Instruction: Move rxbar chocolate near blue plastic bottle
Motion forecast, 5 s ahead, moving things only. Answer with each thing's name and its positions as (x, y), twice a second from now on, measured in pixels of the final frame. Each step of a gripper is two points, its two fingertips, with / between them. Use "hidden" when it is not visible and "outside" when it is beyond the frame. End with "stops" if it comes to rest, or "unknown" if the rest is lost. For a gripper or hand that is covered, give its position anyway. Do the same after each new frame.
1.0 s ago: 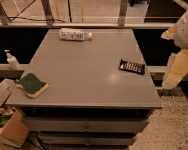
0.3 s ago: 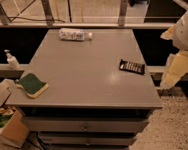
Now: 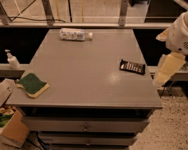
black chocolate rxbar: (132, 67) (132, 67) (132, 67) (132, 67) (132, 67) (132, 67) (133, 67) (135, 64) (138, 57) (135, 55) (126, 52)
robot gripper: (156, 85)/(156, 38) (145, 79)/(149, 39) (139, 74)/(145, 41) (136, 77)/(142, 47) (134, 78)/(140, 52) (132, 77)/(138, 57) (132, 73)/(136, 60) (134, 68)/(136, 60) (138, 61)/(139, 53) (135, 59)/(137, 51) (124, 56)/(127, 49)

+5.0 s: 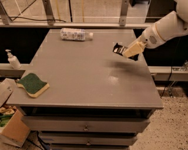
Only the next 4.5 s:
black chocolate rxbar: (126, 52) (109, 46) (103, 43) (97, 41) (94, 41) (92, 40) (92, 39) (92, 42) stops
robot gripper: (124, 56)/(127, 49) (107, 48)/(110, 43) (102, 45)/(105, 40) (95, 44)/(98, 38) (92, 44)/(95, 38) (90, 43)/(93, 38) (89, 41)/(93, 36) (85, 45)/(92, 33) (85, 45)/(94, 31) (94, 47)/(105, 31)

